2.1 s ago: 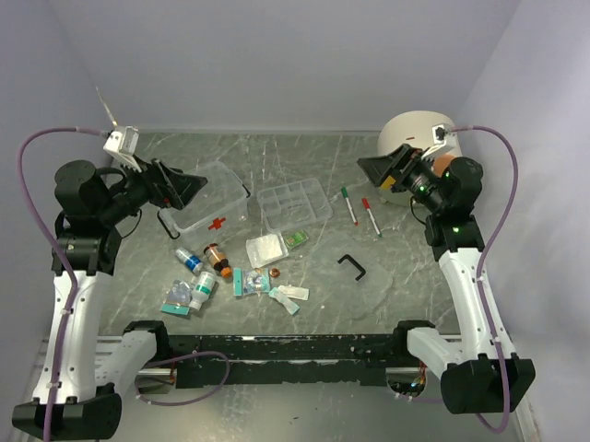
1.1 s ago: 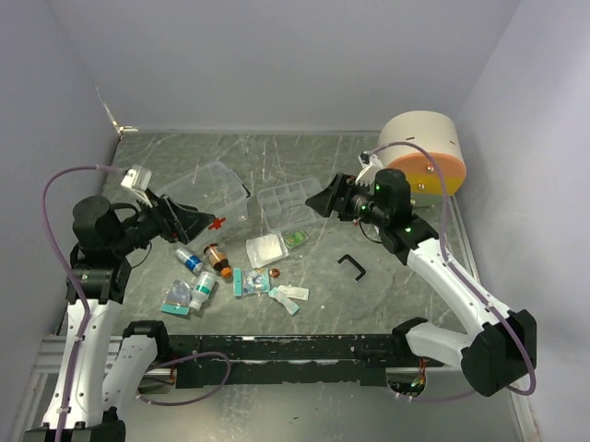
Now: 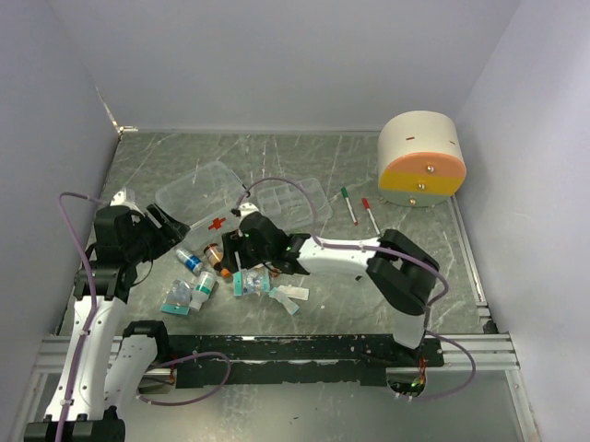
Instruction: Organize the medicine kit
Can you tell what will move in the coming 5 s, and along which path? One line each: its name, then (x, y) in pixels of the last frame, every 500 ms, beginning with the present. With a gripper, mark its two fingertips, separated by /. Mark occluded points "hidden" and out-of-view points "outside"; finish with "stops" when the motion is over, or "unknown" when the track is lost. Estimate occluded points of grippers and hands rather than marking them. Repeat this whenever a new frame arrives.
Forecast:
brown medicine bottle with orange cap: (218, 260) (218, 259) (218, 259) (245, 234) (272, 206) (271, 197) (250, 186) (236, 197) hidden hidden hidden
clear first-aid box with red cross: (205, 203) (205, 203) (205, 203) (205, 203) (209, 203) (218, 209) (221, 211) (222, 211) (225, 211) stops
robot's left gripper: (171, 239)/(188, 226) (171, 240)/(188, 227) (170, 237)/(190, 222) (192, 211)/(211, 201) (229, 206)/(245, 205) (246, 214)/(261, 217) (185, 197)/(211, 195) (155, 220)/(184, 211) stops
robot's right gripper: (222, 264)/(240, 256) (213, 262)/(229, 254) (216, 259)/(228, 253) (232, 245)/(245, 240) (272, 212)/(286, 211) (268, 204)/(282, 204) (242, 187)/(256, 186) (232, 207)/(245, 203) (237, 206)/(249, 201) (240, 204)/(256, 197) (238, 201)/(252, 195)

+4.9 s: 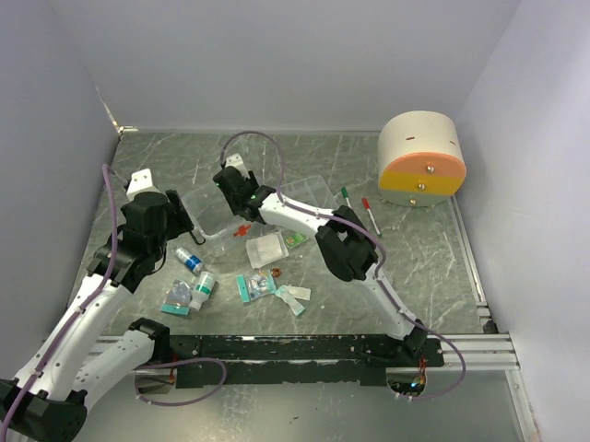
white bottle with green label: (203, 289) (203, 289) (203, 289) (205, 292) (209, 293) (214, 295) (215, 288) (214, 275) (213, 266) hidden hidden
robot's left gripper: (158, 221)/(185, 212) (159, 231)/(186, 218) (180, 260)/(201, 249) (196, 278)/(219, 266) (198, 290)/(223, 282) (206, 292)/(222, 287) (207, 290)/(227, 285) (208, 287)/(223, 284) (208, 241)/(223, 236) (207, 197)/(221, 190) (217, 199)/(230, 193)
robot's right gripper: (240, 202)/(254, 197) (235, 180)/(254, 176) (264, 214)/(280, 213) (262, 217)/(277, 215) (264, 218)/(278, 217) (266, 222)/(280, 221) (269, 226)/(283, 225) (271, 225)/(284, 225) (276, 222)/(288, 222) (288, 217)/(302, 218) (292, 224)/(306, 225)

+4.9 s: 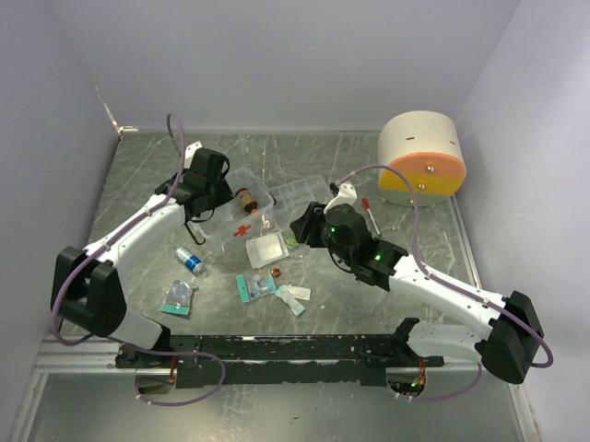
robot's left gripper: (214, 200)/(228, 193) (223, 205)/(235, 198) (228, 211)/(240, 204) (229, 208)/(246, 199) (230, 209)/(240, 205) (234, 203)/(242, 200) (223, 190)/(243, 185) (197, 200)/(226, 194) (186, 229)/(213, 224) (193, 232)/(217, 227) (195, 231)/(219, 226)
robot's right gripper: (292, 223)/(305, 224) (293, 224)/(306, 225) (294, 227)/(307, 227) (295, 227)/(308, 228) (296, 228)/(307, 229) (297, 228)/(308, 228) (299, 227)/(312, 228) (297, 224)/(313, 224) (296, 237)/(312, 238) (284, 252)/(296, 252) (276, 247)/(282, 247)

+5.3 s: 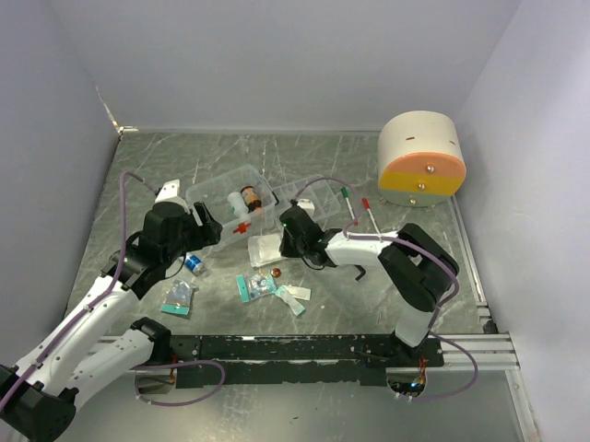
white gauze packet: (268, 249) (273, 242) (280, 218) (261, 194) (232, 194) (220, 204) (215, 212) (215, 214) stops
robot's left gripper: (196, 231)/(220, 225) (203, 226)/(226, 220) (191, 204)/(217, 193) (172, 209)/(191, 197) (179, 216)/(193, 209) (158, 215)/(173, 207) (153, 222)/(168, 214) (153, 222)/(168, 214) (153, 223)/(170, 214) (162, 224)/(180, 216) (169, 226)/(188, 217)
robot's right gripper: (281, 247)/(282, 247) (287, 239)/(288, 239) (297, 217)/(298, 217) (279, 192)/(280, 192) (247, 188)/(248, 188) (228, 205)/(229, 205) (220, 209)/(221, 209) (217, 210)/(223, 208) (217, 208)/(229, 204) (217, 201)/(229, 196) (221, 214)/(233, 209)

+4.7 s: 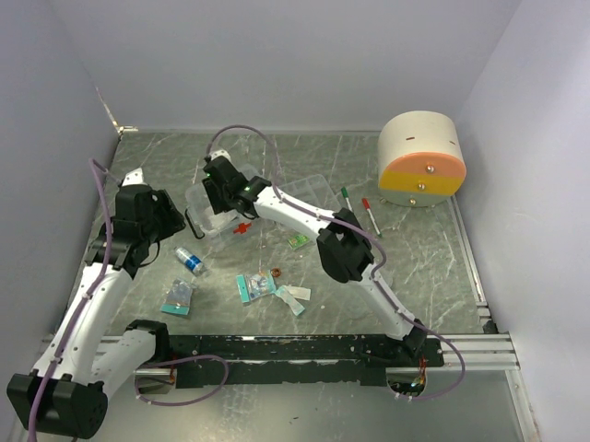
robot's left gripper: (163, 225)/(181, 216) (174, 225)/(194, 215) (182, 225)/(197, 216) (189, 221)/(196, 217) (192, 220)/(198, 216) (191, 222)/(201, 216) (183, 209)/(200, 202) (223, 192)/(227, 192) (233, 216)/(234, 216) (232, 221)/(233, 221) (226, 211)/(235, 211)
robot's right gripper: (216, 206)/(228, 201) (226, 220)/(238, 215) (229, 222)/(242, 218) (221, 215)/(231, 211) (218, 219)/(229, 215) (216, 218)/(231, 213) (225, 183)/(242, 179) (276, 213)/(292, 211) (293, 243)/(307, 243) (293, 249)/(307, 248) (280, 263)/(299, 257)

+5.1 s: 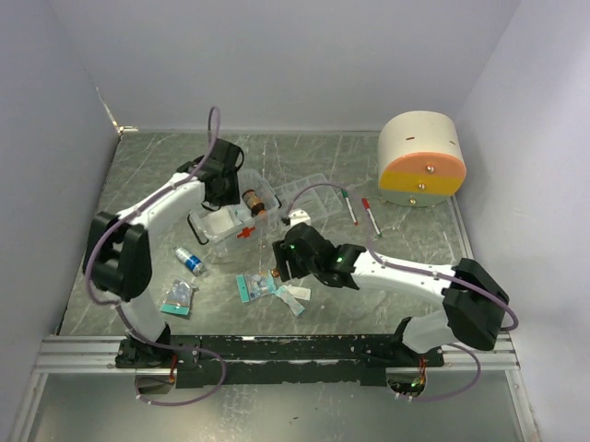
clear sachet bag with teal header: (256, 286) (256, 286) (255, 281) (255, 259) (253, 218) (239, 192) (234, 188) (228, 199) (221, 210) (221, 217) (217, 215)
robot's left gripper: (225, 204)/(235, 203) (208, 217)/(228, 214) (206, 218)/(225, 214) (206, 223)/(226, 217) (216, 215)/(233, 208) (220, 201)/(236, 196) (234, 195)/(238, 193) (229, 193)/(231, 192) (222, 213)/(224, 213) (224, 215)/(226, 214) (209, 213)/(218, 211)
robot's right gripper: (278, 268)/(297, 260) (268, 280)/(282, 275) (265, 273)/(268, 272) (269, 252)/(271, 252) (268, 217)/(270, 218) (253, 198)/(255, 199) (252, 194)/(254, 195) (265, 200)/(280, 209) (276, 215)/(291, 222) (277, 220)/(292, 226) (276, 223)/(291, 230)

